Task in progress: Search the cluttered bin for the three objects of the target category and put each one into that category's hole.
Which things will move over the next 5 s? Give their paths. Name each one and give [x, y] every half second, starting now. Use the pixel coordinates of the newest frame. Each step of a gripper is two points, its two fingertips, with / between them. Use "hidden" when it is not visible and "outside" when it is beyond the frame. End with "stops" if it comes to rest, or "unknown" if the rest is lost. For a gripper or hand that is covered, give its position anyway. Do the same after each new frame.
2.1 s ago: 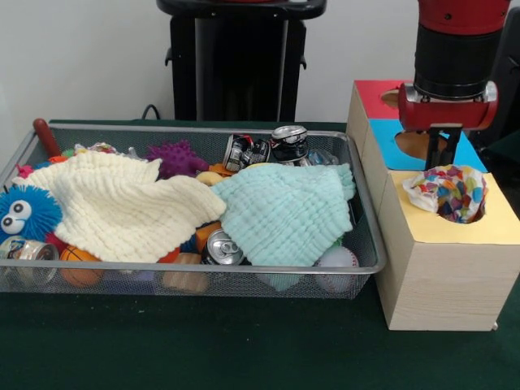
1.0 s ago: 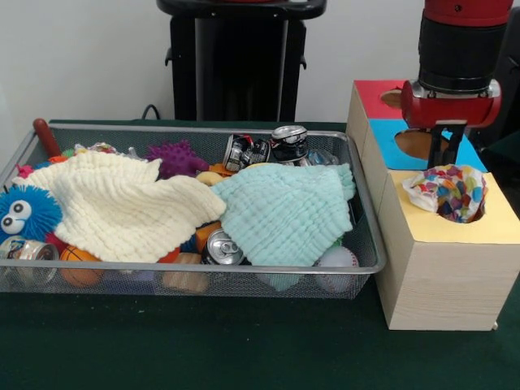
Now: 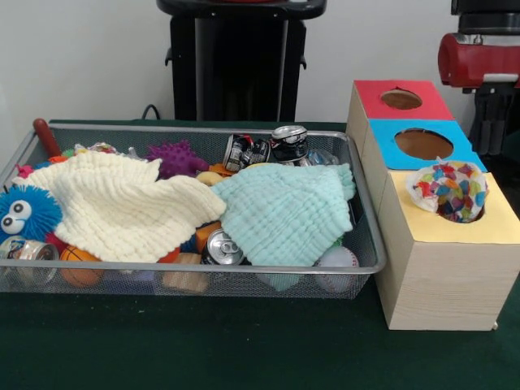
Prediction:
gripper: [485, 152]/[485, 152] [489, 154]/[489, 154] [471, 183]/[471, 183] [445, 203]/[445, 203] [435, 216]/[435, 216] [438, 216]/[438, 216] [457, 198]/[457, 198] [472, 166]/[472, 166] [463, 167]/[463, 167] [451, 169]/[451, 169] [444, 173]/[444, 173]

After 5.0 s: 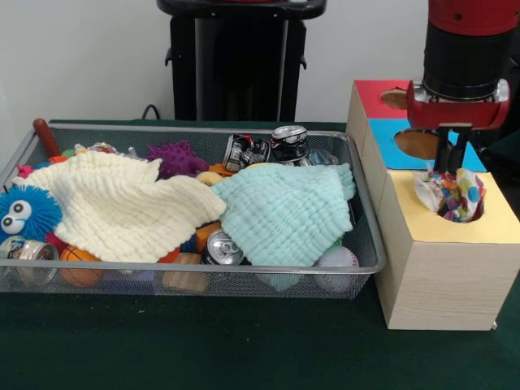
crumpled polka-dot paper: [451, 195] [452, 200] [451, 202] [450, 206] [449, 207] [448, 206] [448, 205] [450, 201] stops
gripper: [444, 173]/[444, 173] [453, 188]/[453, 188] [461, 197]/[461, 197] [456, 212]/[456, 212] [443, 217]/[443, 217] [440, 217]/[440, 217] [442, 204]/[442, 204] [480, 117]/[480, 117] [484, 53]/[484, 53] outside outside

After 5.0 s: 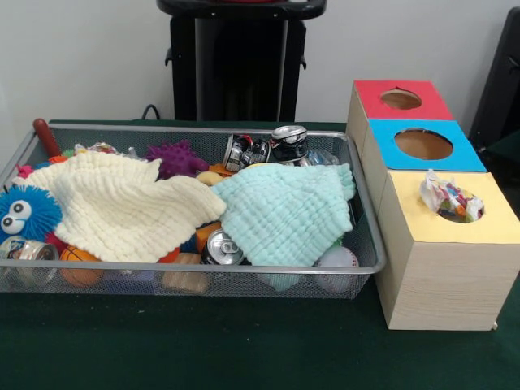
gripper: outside outside outside [405, 16]/[405, 16] [384, 50]/[384, 50] [364, 86]/[364, 86] [363, 118]/[363, 118] [384, 137]/[384, 137] [400, 148]/[400, 148] [417, 165]/[417, 165] [427, 175]/[427, 175]

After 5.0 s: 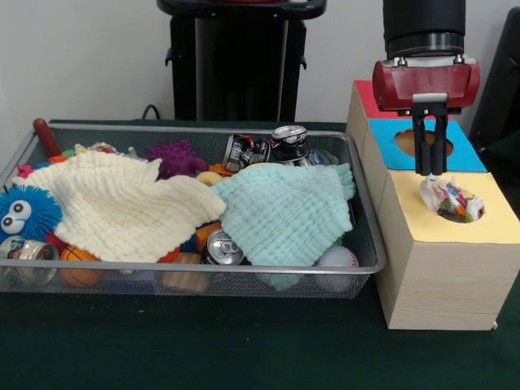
gripper: [427, 173]/[427, 173] [425, 183]/[425, 183] [434, 193]/[434, 193] [434, 207]/[434, 207] [421, 214]/[421, 214] [417, 214]/[417, 214] [423, 206]/[423, 206] [442, 183]/[442, 183] [441, 175]/[441, 175] [433, 178]/[433, 178] [429, 187]/[429, 187]

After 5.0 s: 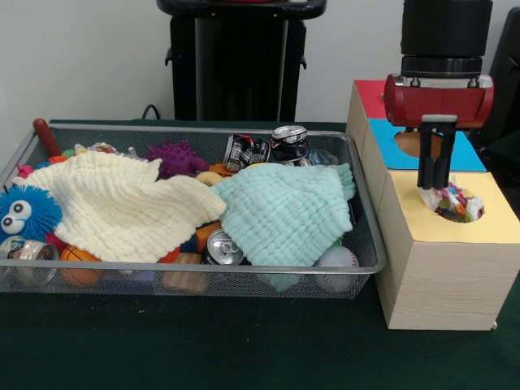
crumpled polka-dot paper: [450, 200] [450, 199] [450, 199] [450, 199] [449, 201] [448, 202] [448, 206] [449, 216] [450, 217] [451, 213] [452, 212]
gripper: [429, 188]/[429, 188] [434, 186]/[434, 186] [467, 186]/[467, 186] [477, 195]/[477, 195] [464, 198]/[464, 198] [453, 197]/[453, 197] [446, 202]/[446, 202] [441, 224]/[441, 224] [444, 224]/[444, 224] [466, 179]/[466, 179] [486, 122]/[486, 122]

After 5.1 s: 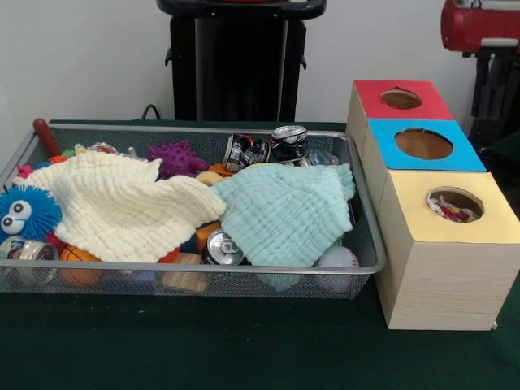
gripper: [483, 115]/[483, 115] [410, 93]/[410, 93] [327, 87]/[327, 87] [275, 75]/[275, 75] [233, 67]/[233, 67] [200, 64]/[200, 64] [200, 66]/[200, 66] [201, 84]/[201, 84] [190, 98]/[190, 98] [169, 100]/[169, 100] [133, 117]/[133, 117]

